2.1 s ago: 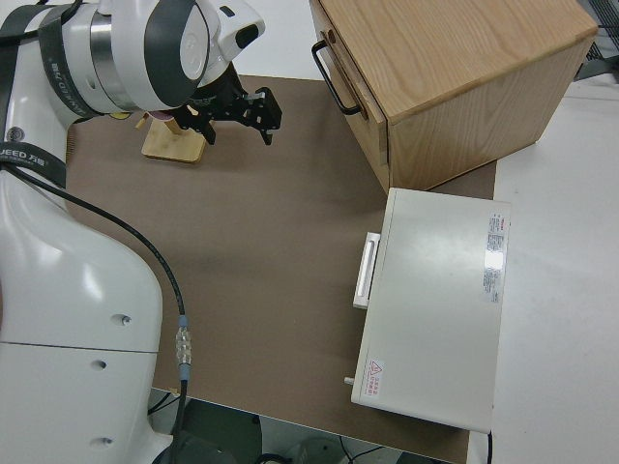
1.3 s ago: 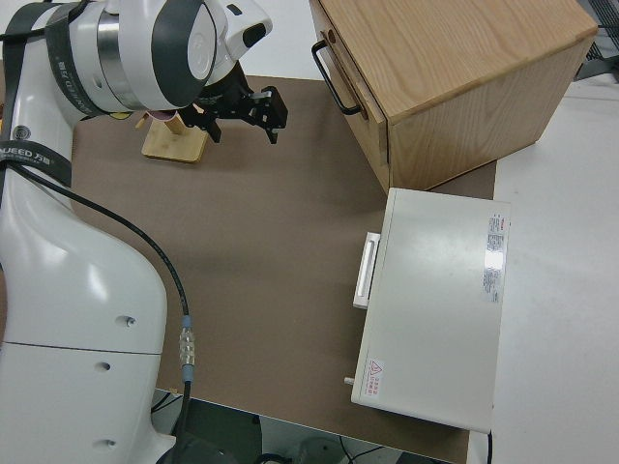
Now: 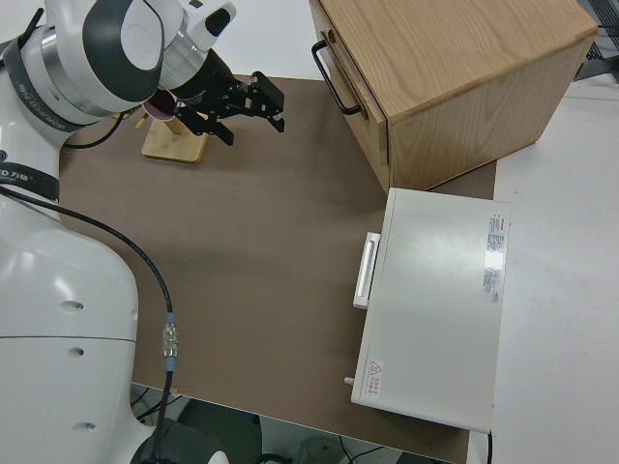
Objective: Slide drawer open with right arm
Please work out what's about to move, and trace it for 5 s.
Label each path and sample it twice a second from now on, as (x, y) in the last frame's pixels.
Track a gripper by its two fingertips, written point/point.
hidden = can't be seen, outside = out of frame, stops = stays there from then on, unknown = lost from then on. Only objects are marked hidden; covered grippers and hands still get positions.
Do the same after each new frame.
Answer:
wooden drawer with black handle: (406, 57) (406, 57) (406, 57) (406, 57) (406, 57) (406, 57) (406, 57) (406, 57) (400, 60) (392, 64) (384, 68)
robot's right gripper: (282, 128)/(235, 141) (272, 111)/(236, 138) (272, 92)/(249, 129) (261, 69)/(256, 113) (272, 58)/(275, 99) (296, 66)/(299, 101) (324, 59)/(326, 94) (334, 56)/(336, 91) (343, 70)/(344, 79) (342, 72)/(342, 79) (316, 83)/(318, 90)

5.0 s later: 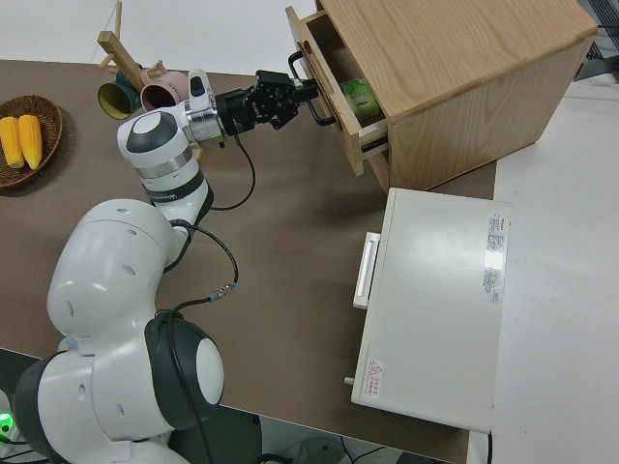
wooden drawer with black handle: (384, 68) (353, 82) (322, 97) (296, 109) (293, 111) stops
small green carton: (361, 100) (328, 113) (294, 127) (267, 139) (264, 142) stops
robot's right gripper: (316, 83)/(318, 90) (277, 100)/(279, 107) (244, 115)/(247, 121) (221, 126)/(224, 132) (218, 128)/(221, 133) (209, 123)/(218, 140) (198, 120)/(215, 149) (181, 126)/(197, 154) (165, 133)/(180, 161) (150, 145)/(149, 170) (154, 145)/(139, 166)

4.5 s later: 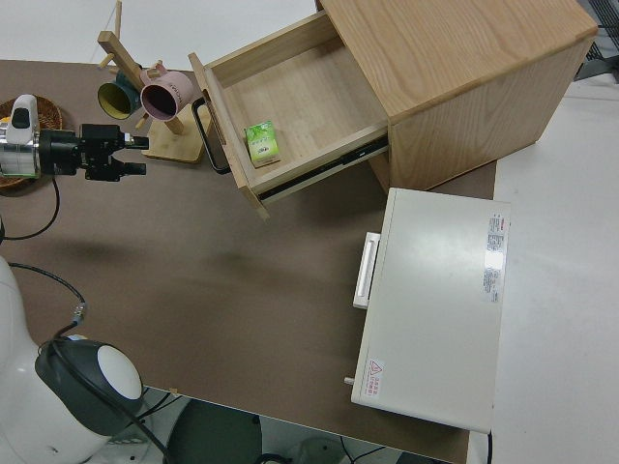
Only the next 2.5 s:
robot's right gripper: (149, 145)/(147, 170) (155, 144)/(139, 164) (175, 137)/(141, 150) (214, 135)/(168, 139) (261, 131)/(209, 127) (282, 134)/(230, 130)

